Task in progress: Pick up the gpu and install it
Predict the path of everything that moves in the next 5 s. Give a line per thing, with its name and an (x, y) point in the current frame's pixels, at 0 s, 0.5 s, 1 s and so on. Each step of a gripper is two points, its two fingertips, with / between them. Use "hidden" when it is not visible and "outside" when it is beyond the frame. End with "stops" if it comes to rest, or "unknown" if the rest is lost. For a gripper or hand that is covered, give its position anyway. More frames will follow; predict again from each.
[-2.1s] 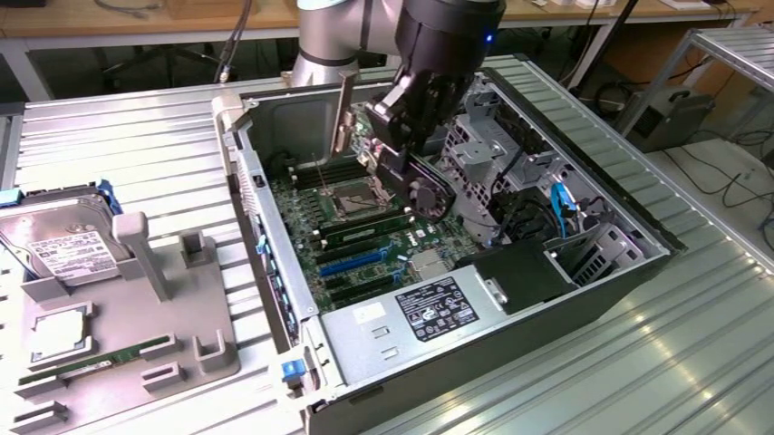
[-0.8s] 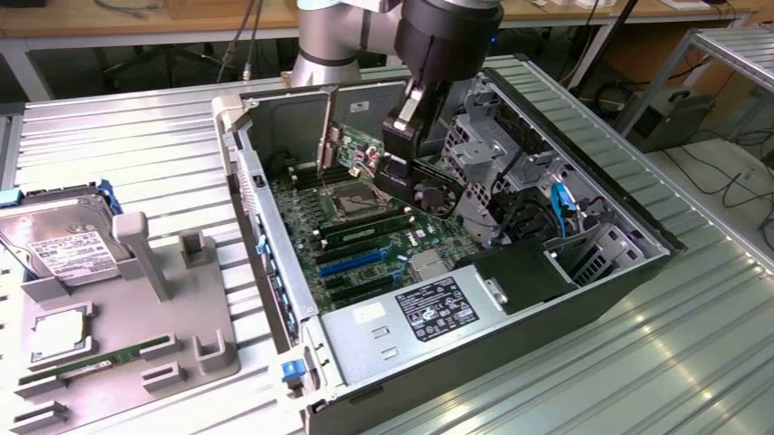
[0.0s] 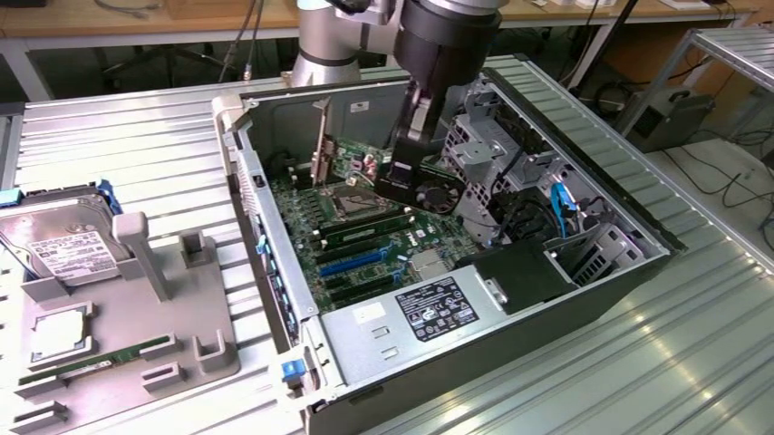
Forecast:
graphics card: (386, 173) (384, 175) (383, 176) (381, 177) (380, 179) (379, 180) (379, 184) (376, 190) (373, 196) (368, 203) (364, 209)
gripper: (402, 169)/(399, 179) (401, 170)/(399, 181) (400, 172)/(400, 182) (398, 170)/(399, 181) (396, 169)/(398, 180) (395, 170)/(398, 181) (394, 172)/(399, 183) (393, 176)/(398, 186) (387, 181)/(392, 192) (381, 186)/(387, 197) (375, 192)/(381, 203)

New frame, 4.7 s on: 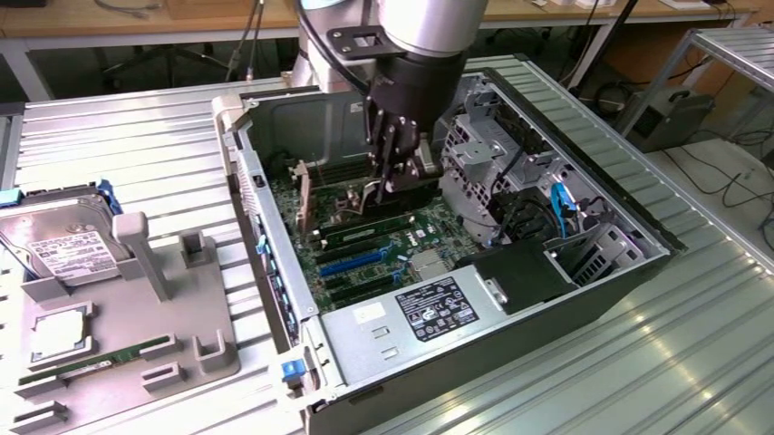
graphics card: (366, 205) (363, 211) (360, 216) (358, 222) (352, 246) (351, 252) stops
gripper: (379, 189)/(384, 200) (373, 195)/(379, 206) (370, 200)/(376, 211) (369, 205)/(375, 216) (360, 234)/(364, 245) (355, 241)/(360, 251) (353, 244)/(358, 254) (352, 241)/(359, 256) (354, 232)/(361, 248) (355, 230)/(360, 243) (358, 235)/(358, 235)

